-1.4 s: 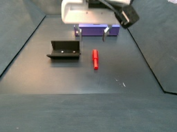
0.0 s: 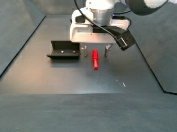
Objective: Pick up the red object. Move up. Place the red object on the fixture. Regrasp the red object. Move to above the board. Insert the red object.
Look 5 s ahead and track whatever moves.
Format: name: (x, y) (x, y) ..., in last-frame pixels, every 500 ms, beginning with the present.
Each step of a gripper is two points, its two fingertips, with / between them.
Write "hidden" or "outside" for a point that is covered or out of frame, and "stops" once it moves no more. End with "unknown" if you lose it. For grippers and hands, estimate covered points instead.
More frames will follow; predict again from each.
red peg: (95, 59) (95, 59) (97, 59) (97, 59) (98, 59) (98, 58) (96, 54) (94, 49) (90, 44) (77, 41) (67, 39)
gripper: (85, 54)/(104, 55) (86, 54)/(104, 55) (91, 55)/(99, 55) (91, 54)/(100, 55) (91, 54)/(100, 54) (92, 54)/(101, 54) (93, 45)/(102, 45) (93, 46)/(103, 46) (84, 40)/(93, 41) (72, 35)/(82, 37) (64, 32)/(73, 34)

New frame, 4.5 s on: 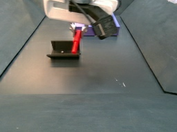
red peg: (77, 41) (67, 39) (63, 38) (65, 41) (67, 42) stops
gripper: (72, 35)/(82, 37) (64, 32)/(73, 34) (56, 28)/(65, 29) (61, 32)/(70, 34) (63, 35)/(71, 36) (57, 35)/(77, 37) (57, 34)/(76, 36) (54, 26)/(75, 29) (52, 18)/(74, 21) (53, 17)/(74, 19) (45, 17)/(67, 19)

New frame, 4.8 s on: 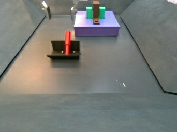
gripper: (49, 17)/(71, 19) (41, 18)/(64, 20) (40, 20)/(63, 21) (50, 27)/(72, 28) (55, 31)/(75, 33) (55, 34)/(75, 36) (56, 36)/(76, 38) (55, 38)/(75, 40) stops

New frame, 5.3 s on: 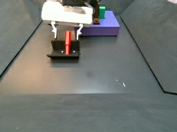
gripper: (56, 39)/(76, 40) (57, 41)/(77, 42) (57, 41)/(77, 42) (57, 41)/(77, 42) (62, 40)/(71, 41) (63, 39)/(72, 40) (62, 40)/(71, 40) (59, 20)/(69, 21) outside outside outside

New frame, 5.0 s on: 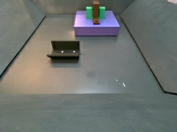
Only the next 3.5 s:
red peg: hidden hidden hidden hidden hidden (97, 9) (98, 13) (98, 16)
gripper: outside outside outside outside (93, 1)/(101, 1) (92, 8)/(99, 9) (94, 11)/(101, 11) (94, 15)/(101, 16)

